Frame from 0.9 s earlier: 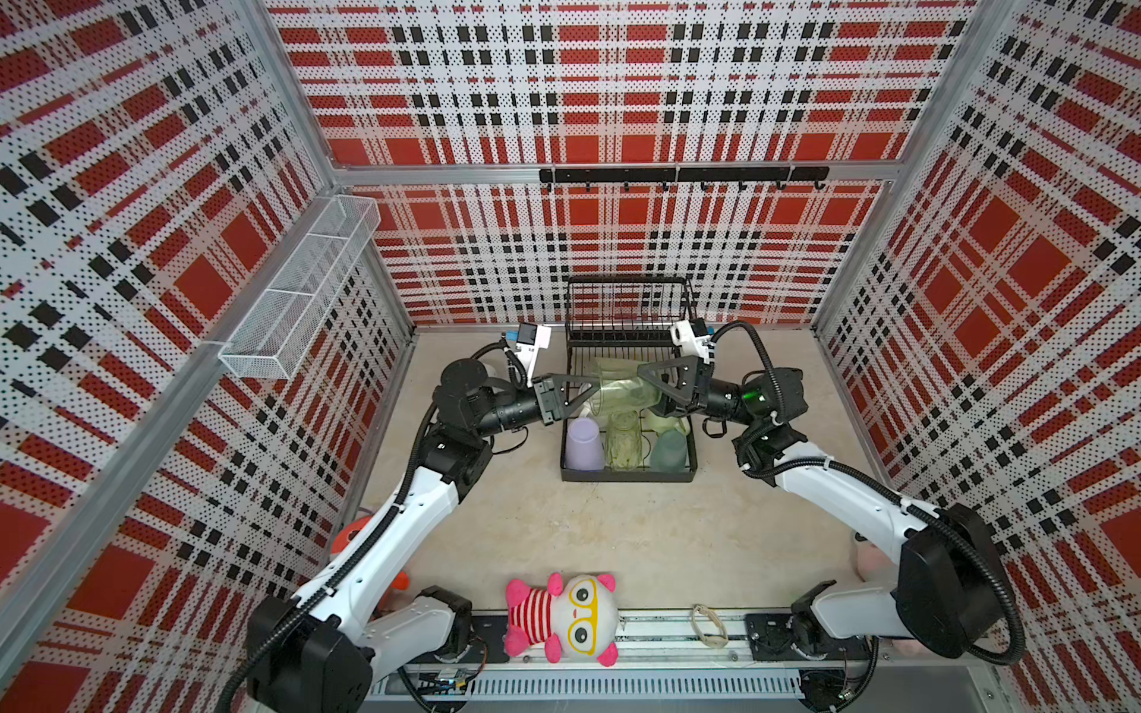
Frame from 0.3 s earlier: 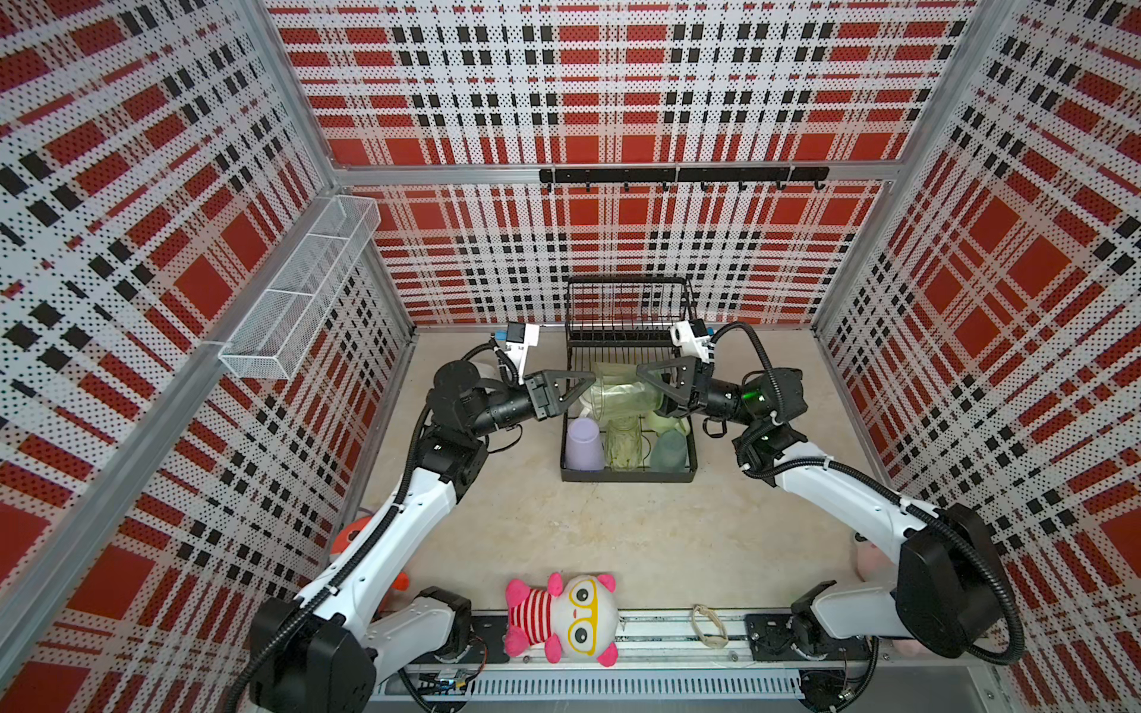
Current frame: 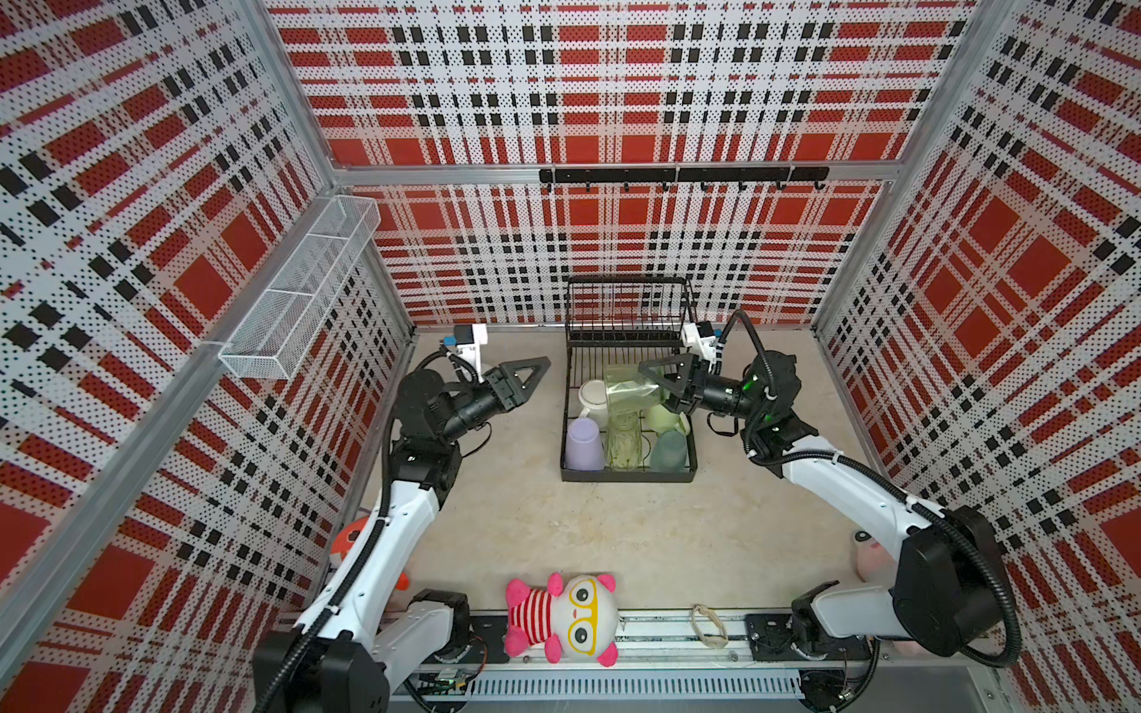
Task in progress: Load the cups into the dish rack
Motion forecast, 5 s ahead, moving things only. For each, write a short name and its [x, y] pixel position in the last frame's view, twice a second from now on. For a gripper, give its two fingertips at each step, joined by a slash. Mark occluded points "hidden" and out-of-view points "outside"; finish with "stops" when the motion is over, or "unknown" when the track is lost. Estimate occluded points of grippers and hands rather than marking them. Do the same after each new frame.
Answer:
robot's left gripper: [540, 365]/[549, 362] [530, 381]/[543, 376] [555, 405]/[571, 403] [563, 415]/[581, 414] [559, 415]/[576, 414] [558, 415]/[575, 413] [558, 415]/[575, 414] [557, 416]/[574, 414] [506, 394]/[531, 389] [456, 392]/[503, 379] [453, 430]/[499, 428]
robot's right gripper: [640, 366]/[638, 380] [636, 352]/[655, 360] [626, 360]/[651, 365] [623, 364]/[651, 364] [625, 374]/[654, 373] [621, 386]/[649, 383] [614, 390]/[644, 384] [615, 393]/[645, 387] [639, 369]/[683, 363] [766, 385]/[818, 395] [763, 434]/[809, 440]

